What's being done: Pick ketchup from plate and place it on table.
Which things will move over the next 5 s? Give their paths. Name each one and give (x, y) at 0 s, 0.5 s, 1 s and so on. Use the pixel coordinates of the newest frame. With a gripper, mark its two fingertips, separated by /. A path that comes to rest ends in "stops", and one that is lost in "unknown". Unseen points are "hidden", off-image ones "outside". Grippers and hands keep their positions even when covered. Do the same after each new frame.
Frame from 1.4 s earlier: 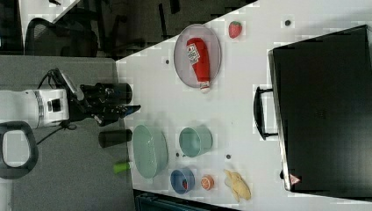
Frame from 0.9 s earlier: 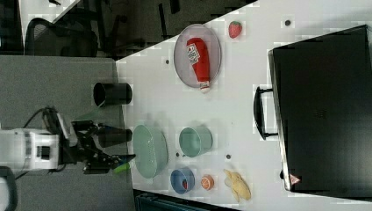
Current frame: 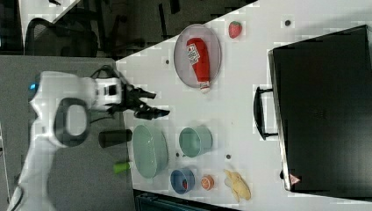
red ketchup bottle: (199, 62) (199, 62) (199, 62) (199, 62) (199, 60) (200, 58) (189, 60) (170, 65) (184, 83) (199, 101) (214, 120)
black robot gripper: (169, 112)/(156, 96) (183, 98)/(170, 84) (198, 83)/(183, 73) (207, 72)/(193, 65) (209, 66)/(196, 61) (211, 60)/(199, 57) (202, 60)/(190, 57) (183, 66)/(171, 62) (197, 85)/(184, 80) (212, 105)/(199, 99) (227, 125)/(213, 117)

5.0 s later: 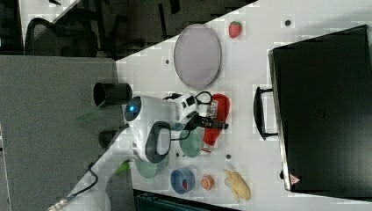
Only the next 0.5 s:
red ketchup bottle: (216, 121) (226, 124)

